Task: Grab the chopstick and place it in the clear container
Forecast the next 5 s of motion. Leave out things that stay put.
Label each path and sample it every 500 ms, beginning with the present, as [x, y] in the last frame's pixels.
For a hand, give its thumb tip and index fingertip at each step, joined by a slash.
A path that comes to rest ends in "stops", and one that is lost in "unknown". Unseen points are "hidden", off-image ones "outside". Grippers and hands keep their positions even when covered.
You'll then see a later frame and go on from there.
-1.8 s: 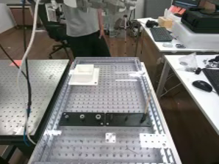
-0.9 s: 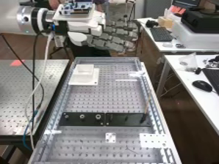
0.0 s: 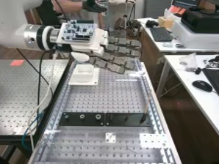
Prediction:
white and gray robot hand: [115, 40]/[141, 44] [114, 45]/[147, 58] [122, 66]/[151, 81] [131, 82]/[154, 94] [137, 88]/[157, 97] [142, 92]/[158, 98] [144, 93]/[157, 98] [146, 94]/[156, 97] [146, 95]/[158, 98] [148, 95]/[161, 99] [149, 96]/[157, 97]
human hand in black glove on the left: [102, 5]/[107, 9] [107, 12]/[109, 16] [112, 18]/[114, 24] [115, 21]/[118, 27] [117, 22]/[119, 28] [119, 23]/[120, 29] [120, 24]/[121, 29] [121, 24]/[122, 29] stops

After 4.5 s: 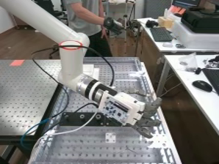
white and gray robot hand: [148, 95]/[161, 99] [149, 96]/[157, 97] [149, 97]/[154, 96] [148, 98]/[154, 97] [147, 99]/[154, 99] [147, 101]/[154, 100] [147, 101]/[154, 100] [147, 101]/[156, 100] [147, 99]/[159, 100] [147, 99]/[160, 100] [146, 98]/[159, 100]

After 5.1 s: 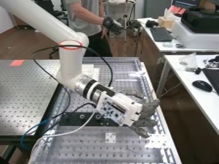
wooden chopstick: [149, 104] [149, 104] [148, 104] [147, 104] [147, 103] [150, 100] [155, 92] [157, 78] [144, 67] [126, 52] [120, 45]
white and gray robot hand: [146, 98]/[159, 100] [147, 97]/[159, 99] [148, 98]/[158, 100] [148, 98]/[154, 100] [147, 100]/[150, 99] [149, 99]/[153, 97] [154, 91]/[160, 89] [157, 77]/[163, 76] [143, 59]/[150, 56] [125, 46]/[130, 45] [118, 43]/[123, 45]
human hand in black glove on the left: [121, 25]/[123, 29] [122, 25]/[123, 29] [122, 26]/[123, 30] [122, 27]/[123, 29] [123, 27]/[124, 29] [124, 24]/[124, 28] [123, 18]/[124, 22] [120, 8]/[121, 13] [115, 4]/[116, 8] [111, 4]/[112, 8] [110, 4]/[111, 8]
bare human hand on the right: [102, 38]/[107, 40] [102, 38]/[107, 40] [102, 38]/[107, 40] [102, 38]/[107, 40] [102, 38]/[107, 40] [102, 38]/[107, 40] [102, 38]/[107, 39] [102, 37]/[105, 38] [103, 35]/[106, 36] [106, 33]/[109, 35] [107, 33]/[111, 35]

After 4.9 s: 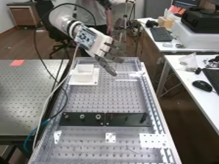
wooden chopstick: [119, 45] [121, 46] [123, 48] [124, 55] [126, 62] [127, 68] [127, 70] [127, 71] [127, 71] [127, 72] [127, 75]
white and gray robot hand: [118, 43]/[123, 45] [120, 44]/[125, 46] [122, 47]/[126, 49] [123, 54]/[127, 55] [126, 60]/[129, 61] [127, 65]/[131, 66] [128, 67]/[132, 68] [128, 67]/[132, 68] [128, 67]/[132, 68] [127, 67]/[133, 67] [127, 66]/[135, 67]
human hand in black glove on the left: [110, 4]/[111, 8] [111, 5]/[112, 9] [112, 6]/[113, 11] [114, 9]/[114, 14] [115, 9]/[115, 15] [117, 9]/[115, 15] outside outside outside outside outside

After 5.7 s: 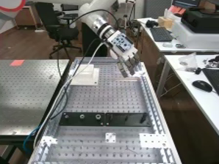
white and gray robot hand: [127, 65]/[138, 65] [126, 55]/[139, 57] [125, 46]/[141, 49] [122, 40]/[140, 41] [120, 34]/[139, 32] [118, 27]/[137, 24] [115, 22]/[136, 16] [120, 18]/[142, 11] [126, 16]/[150, 7] [129, 14]/[155, 3] [130, 14]/[155, 3]
human hand in black glove on the left: [118, 5]/[117, 11] [113, 3]/[113, 8] [108, 1]/[110, 5] outside outside outside outside outside outside outside outside
bare human hand on the right: outside outside outside outside outside outside [129, 34]/[132, 36] [137, 34]/[142, 36] [147, 34]/[153, 36] [153, 33]/[160, 35] [153, 33]/[160, 35]

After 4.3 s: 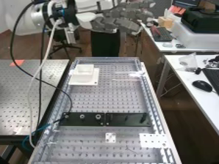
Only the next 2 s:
bare human hand on the right: [153, 33]/[160, 35] [153, 33]/[160, 35] [153, 33]/[160, 35] [150, 34]/[156, 35] [134, 37]/[138, 40]

